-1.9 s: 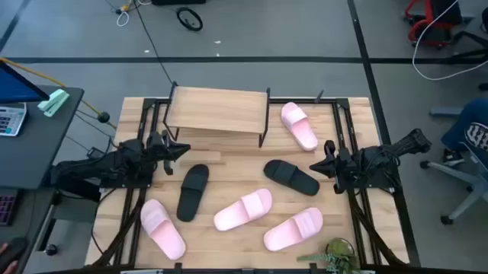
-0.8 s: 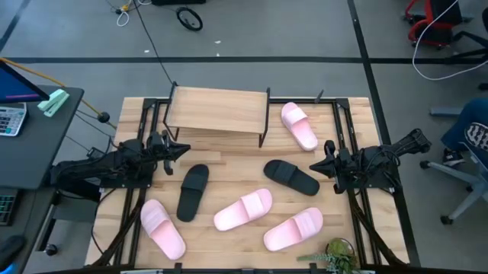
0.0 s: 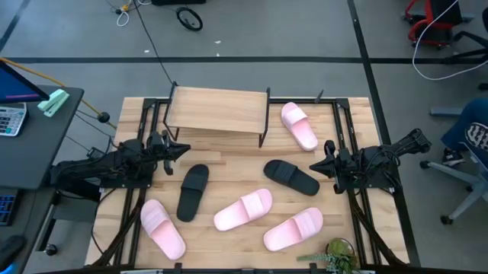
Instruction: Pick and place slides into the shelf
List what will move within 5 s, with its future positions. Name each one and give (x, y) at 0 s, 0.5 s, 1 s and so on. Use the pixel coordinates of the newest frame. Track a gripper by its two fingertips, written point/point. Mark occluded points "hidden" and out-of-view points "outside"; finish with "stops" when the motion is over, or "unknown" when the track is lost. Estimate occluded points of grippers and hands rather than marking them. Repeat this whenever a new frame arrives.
robot's left gripper: (190, 147)/(190, 147) (190, 146)/(190, 147) (188, 143)/(188, 145) (185, 137)/(187, 145) (167, 120)/(169, 131) (187, 125)/(188, 134) (206, 127)/(207, 137) (210, 129)/(211, 139) (210, 129)/(211, 139) (209, 130)/(211, 139) (214, 157)/(212, 166)
robot's right gripper: (309, 167)/(309, 167) (309, 167)/(309, 167) (309, 167)/(309, 167) (309, 168)/(309, 167) (309, 168)/(309, 168) (318, 161)/(318, 161) (314, 173)/(314, 172) (270, 165)/(270, 164) (263, 154)/(263, 154) (274, 164)/(275, 159) (274, 165)/(276, 158)

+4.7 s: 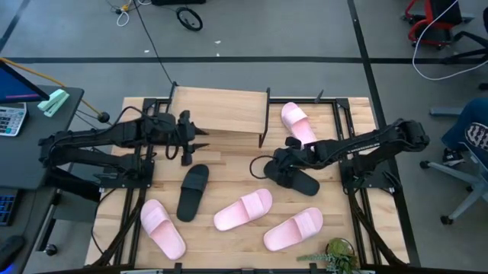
pink slide: (243, 209) (243, 209) (243, 209) (243, 209) (244, 209) (245, 208) (246, 207) (247, 203) (246, 179) (234, 129) (246, 106)
robot's left gripper: (209, 135)/(210, 145) (218, 167)/(215, 176) (234, 189)/(229, 196) (244, 194)/(239, 201) (248, 197)/(243, 204) (251, 192)/(247, 200) (254, 191)/(250, 199) (255, 191)/(254, 193) (249, 168)/(250, 169) (220, 107)/(220, 108) (239, 91)/(240, 91)
robot's right gripper: (274, 166)/(275, 160) (274, 162)/(276, 155) (276, 151)/(278, 145) stops

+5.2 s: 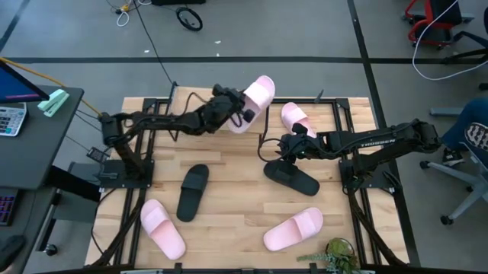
pink slide: (251, 104) (250, 101) (246, 101) (246, 104) (246, 106) (245, 109) stops
robot's left gripper: (248, 92)/(248, 93) (245, 88)/(247, 89) (239, 88)/(241, 89) (240, 91)/(243, 93) (242, 94)/(247, 98) (239, 99)/(245, 105) (235, 105)/(240, 110) (235, 96)/(239, 102) (212, 92)/(217, 95) (211, 98)/(211, 98) (214, 95)/(215, 95)
robot's right gripper: (275, 151)/(277, 145) (275, 151)/(277, 145) (275, 151)/(277, 145) (275, 151)/(277, 145) (275, 151)/(277, 145) (275, 151)/(277, 145) (275, 151)/(277, 145) (271, 150)/(272, 143) (255, 158)/(255, 156) (257, 145)/(257, 145) (260, 136)/(260, 136)

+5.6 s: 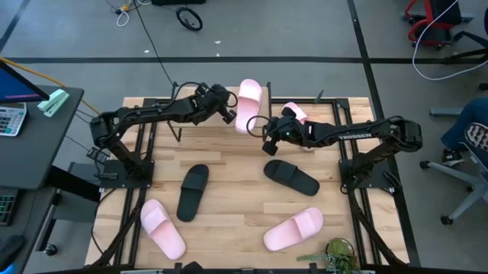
robot's left gripper: (225, 97)/(226, 97) (226, 96)/(227, 96) (229, 87)/(229, 87) (238, 100)/(238, 100) (243, 102)/(243, 102) (244, 98)/(244, 98) (241, 108)/(241, 108) (246, 114)/(246, 114) (240, 107)/(240, 107) (229, 121)/(230, 122) (228, 141)/(228, 142)
robot's right gripper: (264, 126)/(264, 126) (263, 129)/(263, 129) (266, 127)/(267, 126) (268, 123)/(269, 123) (269, 123)/(269, 123) (268, 124)/(269, 123) (263, 136)/(263, 136) (263, 136)/(263, 136) (265, 138)/(265, 138) (298, 139)/(299, 138) (301, 131)/(301, 130)

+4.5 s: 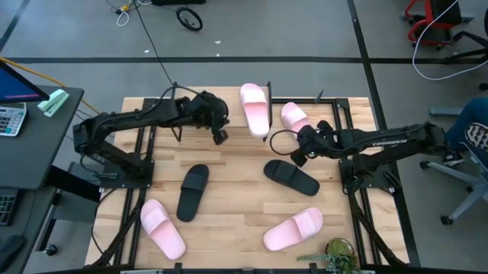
pink slide: (299, 126) (299, 126) (299, 126) (299, 126) (299, 126) (300, 126) (300, 126) (300, 126) (299, 125) (300, 131) (291, 149)
robot's left gripper: (229, 121)/(230, 122) (228, 141)/(228, 142) stops
robot's right gripper: (298, 139)/(299, 138) (301, 131)/(301, 130) (296, 133)/(296, 131) (296, 127)/(299, 119) (294, 126)/(297, 117) (305, 126)/(307, 117) (308, 120)/(314, 113) (302, 122)/(307, 114) (301, 116)/(306, 110) (306, 120)/(306, 120) (302, 140)/(302, 140)

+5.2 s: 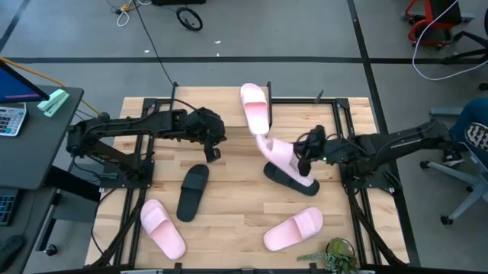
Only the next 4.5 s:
pink slide: (284, 158) (244, 125) (222, 110) (229, 100) (230, 103) (232, 103) (232, 103) (232, 103) (237, 102) (236, 102)
robot's left gripper: (227, 139)/(227, 139) (200, 108)/(200, 109) (192, 111)/(192, 111) (192, 112)/(192, 112) (191, 113)/(191, 114) (191, 106)/(191, 106) (203, 93)/(203, 93) (214, 93)/(214, 93) (224, 95)/(224, 95) (216, 89)/(216, 89)
robot's right gripper: (286, 144)/(287, 144) (248, 109)/(248, 109) (231, 94)/(231, 94) (239, 89)/(240, 89) (237, 93)/(240, 90) (230, 105)/(233, 102) (242, 130)/(243, 129) (253, 130)/(254, 129) (253, 129)/(254, 128) (260, 143)/(261, 142)

